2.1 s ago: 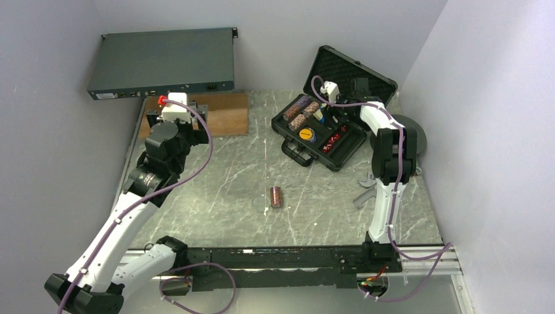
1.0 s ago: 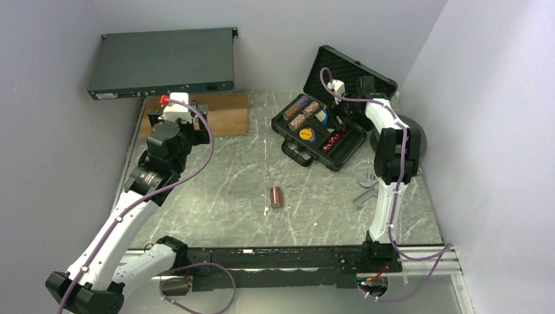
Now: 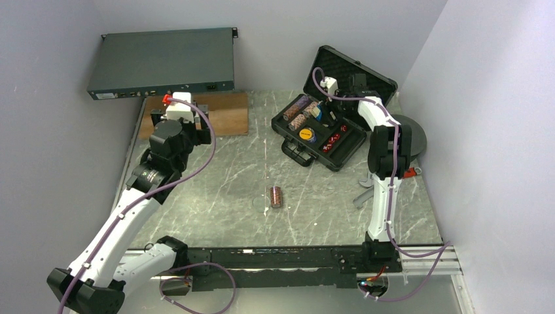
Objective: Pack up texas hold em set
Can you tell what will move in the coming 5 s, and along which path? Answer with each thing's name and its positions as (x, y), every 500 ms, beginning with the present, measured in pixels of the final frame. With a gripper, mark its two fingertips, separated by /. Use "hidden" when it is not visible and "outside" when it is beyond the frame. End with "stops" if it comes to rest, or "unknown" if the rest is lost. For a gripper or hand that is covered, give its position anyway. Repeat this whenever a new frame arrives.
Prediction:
robot's right gripper: (321, 122)/(329, 113) (325, 125)/(333, 115) (326, 126)/(334, 117) (324, 129)/(337, 118) (317, 112)/(334, 101) (322, 85)/(341, 87) (321, 102)/(324, 104) (319, 106)/(320, 107) (316, 109)/(317, 110) (317, 112)/(317, 112) (321, 115)/(321, 115)

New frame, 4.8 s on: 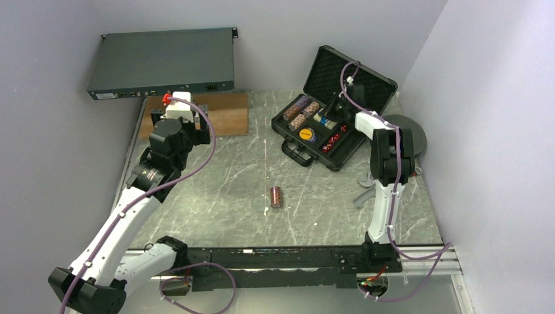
red-brown poker chip stack: (276, 197) (276, 197) (276, 197) (276, 197) (276, 197) (276, 197) (276, 197) (276, 195) (276, 194) (276, 190) (289, 170)
robot's right gripper: (320, 114)/(320, 115) (323, 112)/(325, 113) (319, 87)/(339, 93) (324, 96)/(340, 106) (287, 127)/(310, 130) (271, 172)/(292, 169) (271, 194)/(289, 190) (271, 199)/(284, 196) (273, 200)/(283, 198) (269, 191)/(280, 189) (278, 169)/(289, 168)

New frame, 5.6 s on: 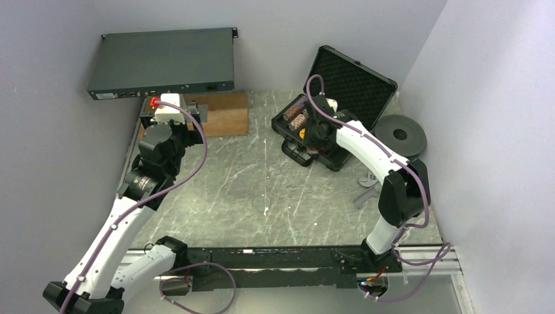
red-brown poker chip stack: (313, 146) (328, 144) (347, 142) stops
robot's right gripper: (308, 144)/(319, 146) (329, 138)/(339, 142) (343, 138)/(353, 143) (348, 139)/(356, 144) (349, 140)/(357, 146) (349, 140)/(357, 146) (350, 139)/(357, 145) (349, 138)/(356, 145) (346, 134)/(357, 145) (344, 129)/(355, 139) (333, 121)/(350, 133)

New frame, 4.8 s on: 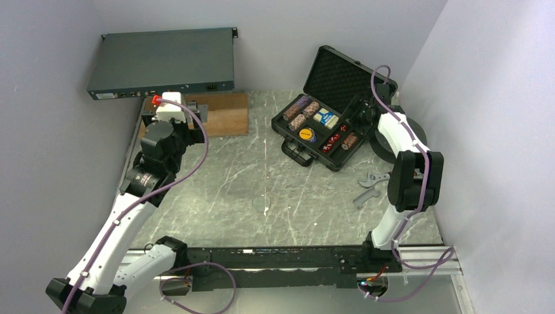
robot's right gripper: (339, 122)/(354, 134) (314, 127)/(335, 134) (284, 152)/(307, 152) (266, 180)/(289, 176) (259, 190)/(282, 182) (257, 208)/(273, 191) (260, 211)/(271, 191) (258, 210)/(266, 191) stops

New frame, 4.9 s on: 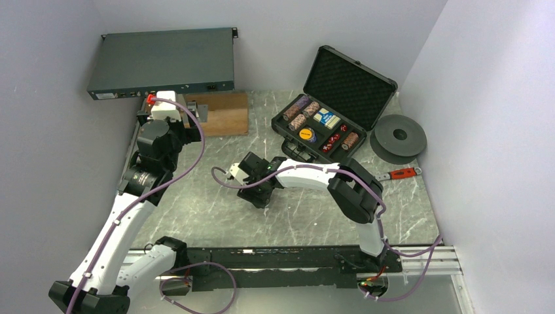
clear round dealer button: (261, 203) (262, 200) (263, 195) (264, 185) (277, 155) (296, 124) (313, 113) (322, 112) (326, 114) stops
robot's right gripper: (258, 205)/(263, 193) (258, 206)/(264, 192) (261, 201)/(268, 188) (262, 188)/(271, 176) (270, 160)/(282, 151) (292, 121)/(306, 117) (310, 112)/(325, 109) (320, 111)/(335, 110) (324, 114)/(339, 113) (322, 117)/(336, 116) (319, 116)/(338, 116)

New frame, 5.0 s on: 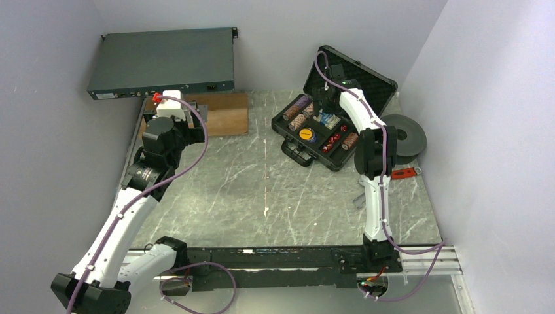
black poker case with hinged lid: (334, 109) (334, 109) (334, 109) (334, 109) (334, 109) (333, 110) (332, 110) (331, 111) (327, 116) (322, 126) (320, 129)
robot's right gripper: (318, 116)/(338, 116) (318, 101)/(340, 102) (319, 77)/(341, 80) (364, 49)/(384, 60) (382, 54)/(397, 67) (380, 66)/(392, 79) (376, 68)/(387, 80) (367, 67)/(379, 79) (343, 72)/(356, 82) (330, 85)/(344, 94) (319, 109)/(332, 118)

